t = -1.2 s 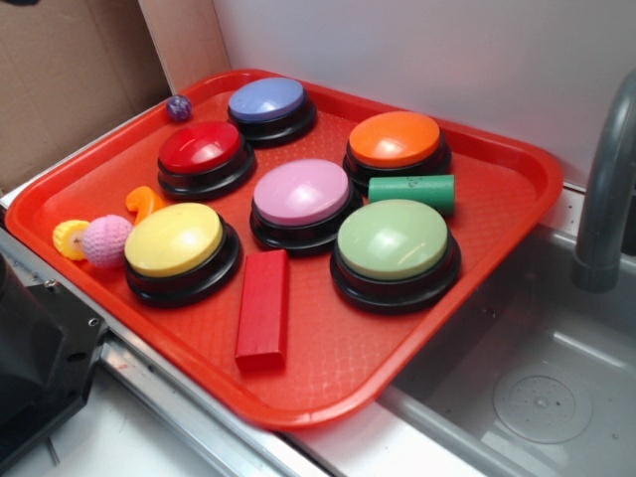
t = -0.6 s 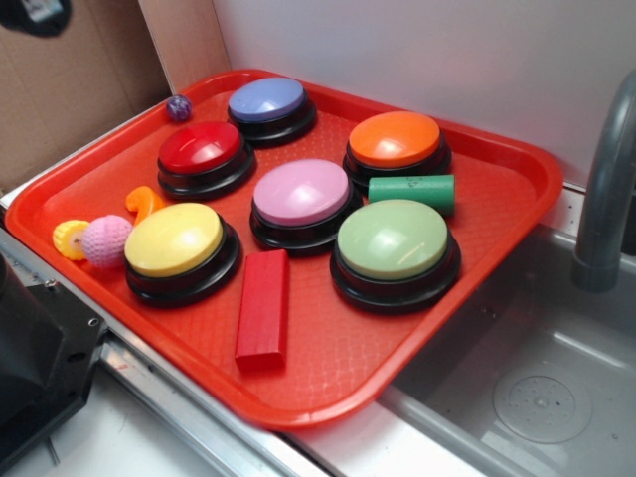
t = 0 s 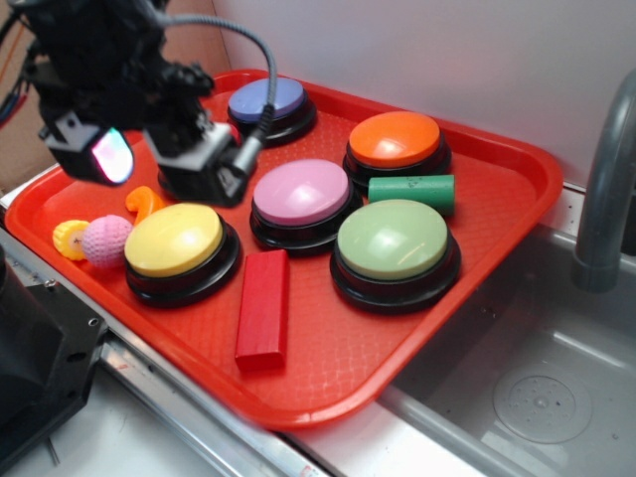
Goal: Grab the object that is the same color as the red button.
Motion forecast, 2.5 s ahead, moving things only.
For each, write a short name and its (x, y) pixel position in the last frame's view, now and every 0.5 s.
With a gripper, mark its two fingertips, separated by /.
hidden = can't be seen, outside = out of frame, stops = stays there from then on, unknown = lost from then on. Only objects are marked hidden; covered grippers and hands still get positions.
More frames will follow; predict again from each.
red rectangular block: (263, 310) (263, 310) (263, 311) (262, 312) (240, 232) (211, 131)
robot's right gripper: (127, 183)/(211, 196) (203, 303)/(295, 308) (250, 345)/(335, 343) (255, 345)/(320, 345) (235, 298)/(296, 305) (198, 148)/(246, 163)

